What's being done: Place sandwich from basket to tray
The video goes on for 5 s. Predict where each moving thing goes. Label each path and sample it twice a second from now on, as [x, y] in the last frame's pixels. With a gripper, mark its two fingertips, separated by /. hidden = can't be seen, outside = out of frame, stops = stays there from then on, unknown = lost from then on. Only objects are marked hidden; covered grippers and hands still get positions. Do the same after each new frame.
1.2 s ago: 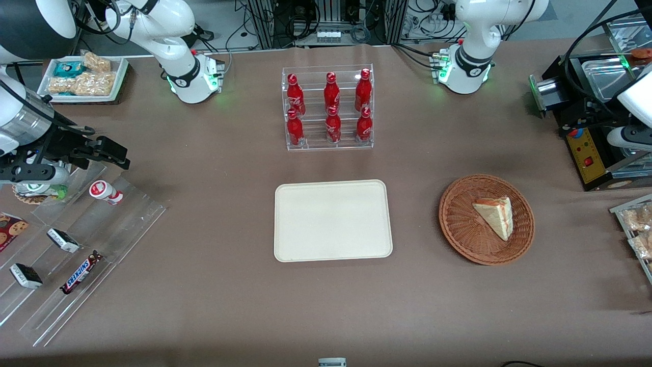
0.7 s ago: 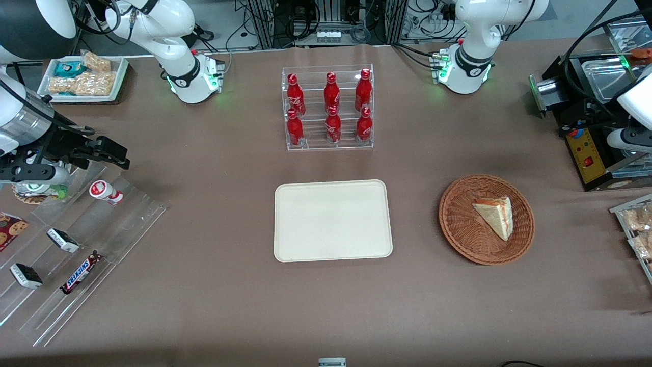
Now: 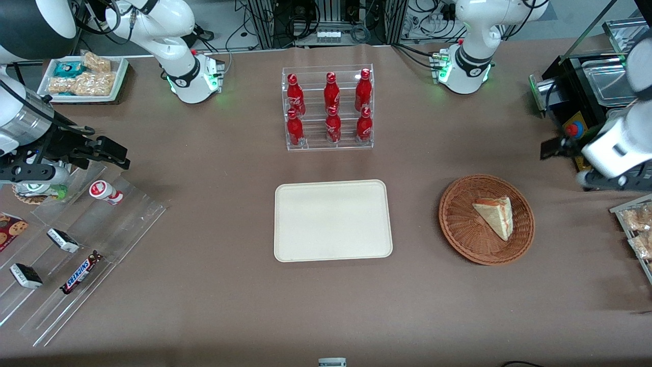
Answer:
triangular sandwich: [495, 216] [495, 216] [492, 217] [473, 220] [455, 224] [420, 227] [354, 229] [337, 226] stops
gripper: [542, 157]/[582, 161] [507, 198]/[538, 194] [496, 214]/[515, 195] [492, 214]/[505, 201] [492, 215]/[498, 210] [418, 215]/[422, 213] [347, 214]/[352, 214] [337, 214]/[342, 213] [328, 219]/[353, 214] [405, 214]/[438, 198] [481, 206]/[515, 193]

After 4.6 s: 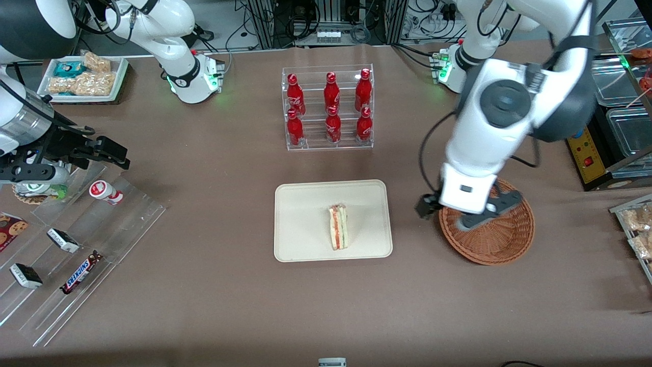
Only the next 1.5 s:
gripper: [428, 216]/[460, 200] [495, 196]/[531, 185] [545, 152]/[586, 150] [553, 142]/[598, 144]

